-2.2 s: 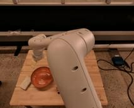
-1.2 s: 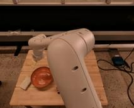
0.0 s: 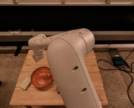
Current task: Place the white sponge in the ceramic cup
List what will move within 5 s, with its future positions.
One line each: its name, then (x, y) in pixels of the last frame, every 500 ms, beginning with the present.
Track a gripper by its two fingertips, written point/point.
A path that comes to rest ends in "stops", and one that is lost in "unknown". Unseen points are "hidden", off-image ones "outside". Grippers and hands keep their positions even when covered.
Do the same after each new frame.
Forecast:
white sponge: (26, 83) (26, 83) (26, 83) hidden hidden hidden hidden hidden hidden hidden (28, 70)
robot's right gripper: (33, 69)/(42, 60) (31, 69)/(40, 60) (18, 72)/(25, 60) (15, 77)/(18, 64) (20, 84)/(22, 71) (20, 90)/(21, 77) (21, 91)/(22, 78) (22, 91)/(23, 78) (23, 88)/(23, 82) (23, 81)/(23, 80) (23, 74)/(23, 73)

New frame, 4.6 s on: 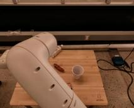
white sponge: hidden (28, 70) (35, 71) (43, 72) (49, 71) (57, 68) (62, 67) (68, 67) (74, 67) (74, 68) (75, 69)
robot's right gripper: (23, 80)/(23, 79) (23, 73)/(24, 72) (31, 68)/(31, 68) (39, 69)/(40, 69) (46, 69)/(47, 68) (53, 64)/(54, 64) (59, 62)/(60, 62) (64, 61)/(65, 61) (71, 62)/(72, 62) (73, 62)/(74, 62) (68, 64)/(76, 63)

